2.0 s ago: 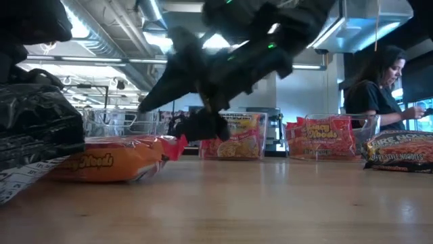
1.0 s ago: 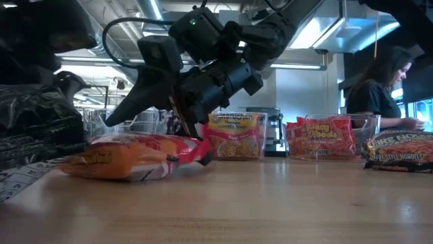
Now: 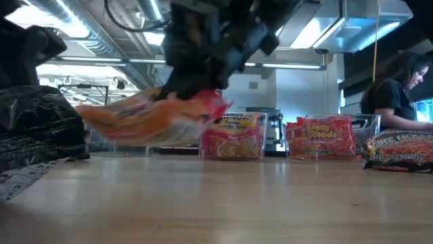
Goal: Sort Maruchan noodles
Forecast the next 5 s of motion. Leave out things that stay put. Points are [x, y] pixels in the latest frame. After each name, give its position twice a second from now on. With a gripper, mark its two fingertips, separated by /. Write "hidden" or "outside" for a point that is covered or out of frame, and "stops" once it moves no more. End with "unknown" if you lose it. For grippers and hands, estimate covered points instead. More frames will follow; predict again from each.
orange Saucy Noods packet: [154, 118] [230, 97] [305, 75] [324, 89] [329, 111] [335, 133] [336, 137] stops
black Fire Noodle packet: [24, 139] [24, 139] [24, 139] [24, 139] [24, 139] [24, 139] [24, 139] [24, 139] [45, 147] [81, 161] [91, 164]
robot's left gripper: [39, 114]/[18, 113] [35, 108]/[13, 106] [53, 101]/[35, 98] [68, 95]/[54, 92] [68, 92]/[54, 88] [69, 92]/[55, 87] [63, 92]/[47, 87] outside outside outside [35, 155]/[2, 161]
robot's right gripper: [154, 111]/[156, 116] [251, 82]/[252, 84] [310, 72]/[309, 71] [325, 101]/[324, 99] [330, 129]/[329, 127] [331, 125]/[327, 118] [287, 53]/[290, 64] outside [158, 46]/[165, 91] [179, 85]/[208, 151] [135, 94]/[182, 182]

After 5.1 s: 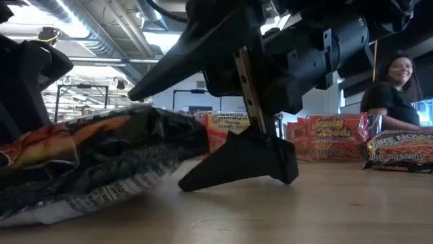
black Fire Noodle packet: [93, 164] [106, 169] [118, 174] [120, 142] [121, 110] [164, 108] [235, 128] [243, 133] [230, 131] [213, 125] [177, 103]
robot's left gripper: [42, 166]/[12, 173] [75, 154]/[56, 158] [97, 105]/[74, 98] outside outside outside [140, 79]/[139, 77] [130, 95]/[126, 103] [138, 113]/[133, 106] [157, 112]/[153, 95] [163, 105]/[160, 81]
robot's right gripper: [132, 107]/[182, 191] [112, 111]/[162, 187] [73, 107]/[131, 186] [87, 128]/[113, 164] [93, 101]/[97, 107] [194, 93]/[194, 94] [243, 121]/[242, 120] [239, 131]/[238, 130] [226, 126]/[225, 125] [215, 120]/[214, 120] [164, 82]/[164, 82]

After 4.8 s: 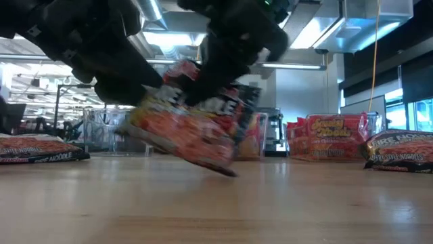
black Fire Noodle packet: [193, 117] [153, 83] [152, 77] [164, 44] [173, 24] [175, 24] [178, 47] [184, 67] [184, 72] [185, 76] [181, 76]
robot's left gripper: [162, 106]/[162, 85] [161, 107]/[158, 89] [159, 97]/[157, 87] [174, 66]/[172, 55] [190, 45]/[191, 33] [190, 44]/[190, 30] [181, 34]/outside [182, 10]/outside [204, 46]/[202, 24] [192, 78]/[186, 62] [186, 92]/[182, 86]
robot's right gripper: [188, 103]/[188, 103] [152, 65]/[152, 66] [246, 48]/[234, 59] [238, 46]/[235, 72] [184, 25]/[192, 57] [173, 47]/[177, 55] [178, 69]/[179, 73] [185, 95]/[187, 98] [185, 96]/[187, 98] [186, 99]/[188, 101] [185, 97]/[188, 101]

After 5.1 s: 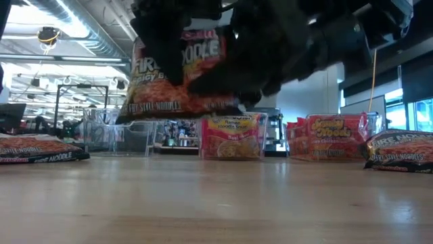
black Fire Noodle packet: [180, 76] [154, 54] [140, 68] [134, 106] [131, 132] stops
robot's left gripper: [180, 93]/[176, 88] [145, 56]/[143, 54] [138, 69]/[138, 69] [134, 117]/[134, 117] [133, 141]/[134, 142] [136, 126]/[136, 128] [138, 86]/[140, 86] [75, 91]/[79, 89] [34, 129]/[39, 131] [31, 136]/[35, 138] [15, 120]/[19, 125]
robot's right gripper: [187, 87]/[188, 95] [230, 76]/[224, 88] [220, 120]/[217, 124] [212, 125]/[212, 128] [209, 122]/[210, 125] [207, 119]/[209, 124] [205, 115]/[207, 120] [205, 114]/[207, 121] [205, 114]/[207, 120] [205, 114]/[207, 120] [203, 111]/[206, 118]

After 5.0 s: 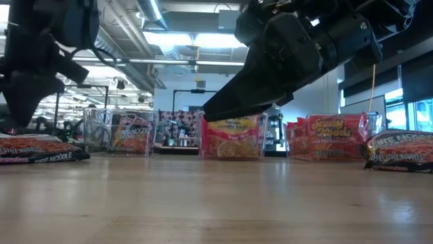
black Fire Noodle packet: [32, 149] [36, 149] [95, 159] [103, 158] [107, 158] [107, 158] [99, 156] [80, 159] [78, 159] [76, 160] [79, 154]
robot's left gripper: [15, 120]/[19, 125] [33, 148]/[32, 154] [110, 157]/[99, 158] [132, 91]/[126, 86] [121, 134]/[120, 128] [124, 147]/[127, 132] [118, 173]/[122, 152] [86, 152]/[86, 114] [67, 133]/[68, 100] [70, 139]/[83, 110] [73, 155]/[89, 120]
robot's right gripper: [203, 111]/[206, 118] [200, 98]/[204, 109] [220, 74]/[222, 91] [198, 72]/[204, 101] [166, 142]/[179, 146] [166, 146]/[177, 147] [168, 182]/[179, 173] [169, 186]/[180, 175] [170, 187]/[180, 176] [169, 186]/[179, 175] [167, 183]/[178, 173]

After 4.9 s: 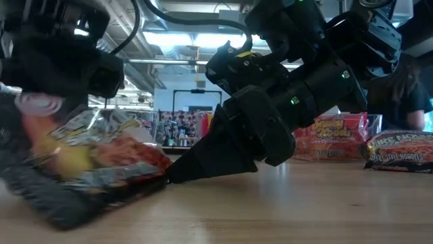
black Fire Noodle packet: [78, 156] [80, 144] [99, 124] [92, 134] [84, 145] [80, 150] [87, 140] [113, 98] [119, 67] [122, 94] [125, 121]
robot's left gripper: [66, 162]/[81, 131] [86, 135]/[101, 94] [105, 107]/[121, 57] [118, 130]/[141, 92] [102, 145]/[121, 114] [116, 131]/[118, 127] [115, 108]/[115, 108] [123, 72]/[123, 72] [123, 55]/[123, 55] [137, 55]/[137, 55] [132, 107]/[132, 107]
robot's right gripper: [167, 184]/[178, 174] [166, 182]/[177, 173] [166, 182]/[177, 172] [165, 179]/[178, 172] [165, 178]/[180, 171] [165, 177]/[180, 170] [198, 175]/[205, 166] [222, 165]/[220, 151] [226, 144]/[228, 140] [229, 145]/[234, 148] [233, 145]/[238, 149]

